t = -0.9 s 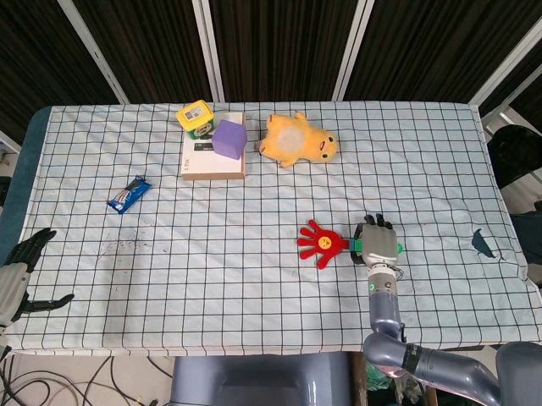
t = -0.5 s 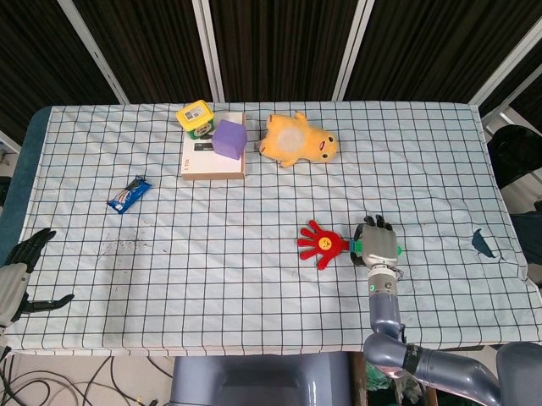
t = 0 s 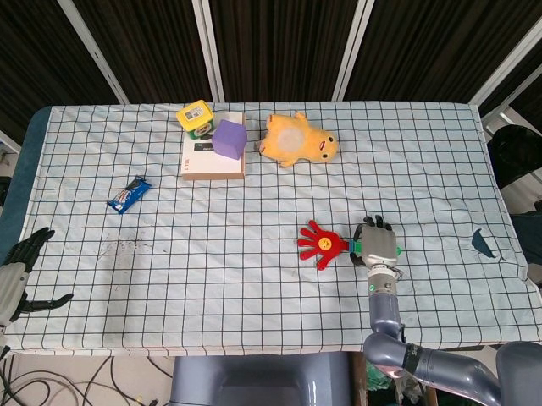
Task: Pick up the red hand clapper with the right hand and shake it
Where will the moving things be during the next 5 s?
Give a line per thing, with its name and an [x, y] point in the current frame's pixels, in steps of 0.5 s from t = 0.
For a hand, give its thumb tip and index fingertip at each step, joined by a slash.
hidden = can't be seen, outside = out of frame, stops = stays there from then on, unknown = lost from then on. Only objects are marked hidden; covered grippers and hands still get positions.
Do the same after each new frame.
red hand clapper with green handle: [348, 245] [346, 246] [337, 239] [329, 236] [310, 231] [303, 239] [328, 250] [313, 212] [325, 230] [342, 230] [327, 209]
right robot hand: [359, 227]/[367, 217] [357, 228]/[365, 222] [348, 235]/[353, 225] [337, 243]/[341, 231] [326, 244]/[329, 230] [321, 252]/[323, 239] [340, 256]/[340, 244] [331, 233]/[336, 217] [340, 242]/[344, 228] [353, 242]/[356, 229] [343, 230]/[348, 215]

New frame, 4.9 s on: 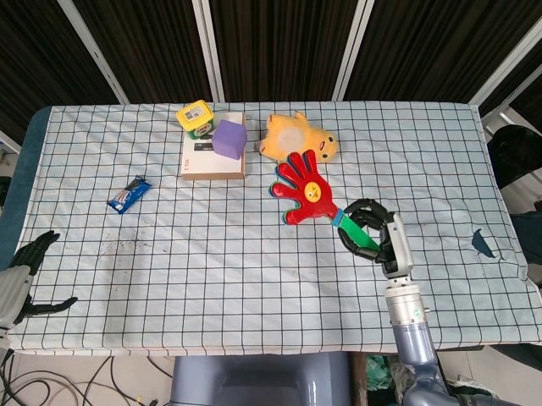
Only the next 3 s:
red hand clapper with green handle: [323, 205] [343, 227] [352, 240] [346, 243] [348, 249] stops
right robot hand: [340, 227]/[345, 212] [356, 241]/[359, 228] [363, 250]/[365, 237] [357, 252]/[360, 239] [358, 258]/[364, 232] [378, 265]/[388, 212] [422, 275]/[434, 217]

